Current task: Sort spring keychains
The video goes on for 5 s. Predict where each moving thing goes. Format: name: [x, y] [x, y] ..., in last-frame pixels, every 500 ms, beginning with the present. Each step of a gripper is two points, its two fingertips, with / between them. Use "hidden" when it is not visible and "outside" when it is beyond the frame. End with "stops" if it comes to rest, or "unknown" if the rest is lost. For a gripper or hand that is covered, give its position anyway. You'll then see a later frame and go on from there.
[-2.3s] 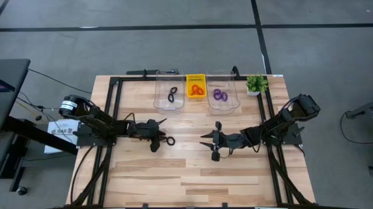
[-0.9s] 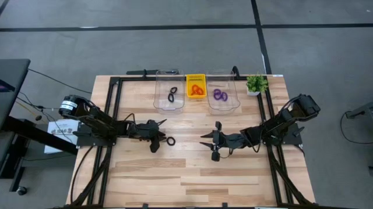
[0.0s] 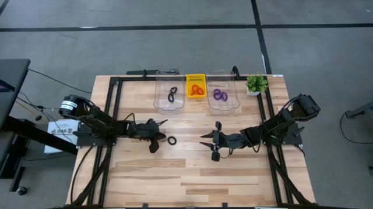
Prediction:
black spring keychain: [171, 140] [171, 140] [174, 136] [175, 135] [176, 134] [178, 130] [179, 123] [178, 110] [177, 104] [173, 95] [171, 93]
robot's left gripper: [166, 137]/[166, 137] [166, 137]/[166, 137] [169, 134]/[169, 134] [171, 133]/[171, 133] [172, 132]/[172, 132] [172, 132]/[172, 132] [173, 124]/[173, 124] [173, 111]/[173, 111] [170, 105]/[170, 105] [167, 97]/[167, 97] [162, 88]/[162, 88]

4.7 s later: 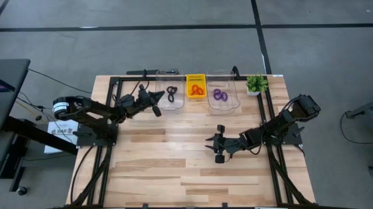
black spring keychain: [170, 90] [171, 96] [171, 101] stops
robot's left gripper: [165, 92]/[165, 92] [163, 90]/[163, 90] [161, 87]/[163, 89] [162, 92]/[163, 94] [151, 103]/[152, 106] [153, 108]/[153, 110] [151, 106]/[151, 108] [142, 99]/[143, 102] [141, 107]/[142, 109] [145, 109]/[145, 112] [146, 111]/[147, 113]
robot's right gripper: [205, 145]/[205, 141] [205, 131]/[206, 127] [207, 128]/[208, 124] [208, 123]/[210, 119] [219, 130]/[219, 125] [237, 127]/[236, 122] [239, 129]/[238, 124] [237, 130]/[236, 125] stops

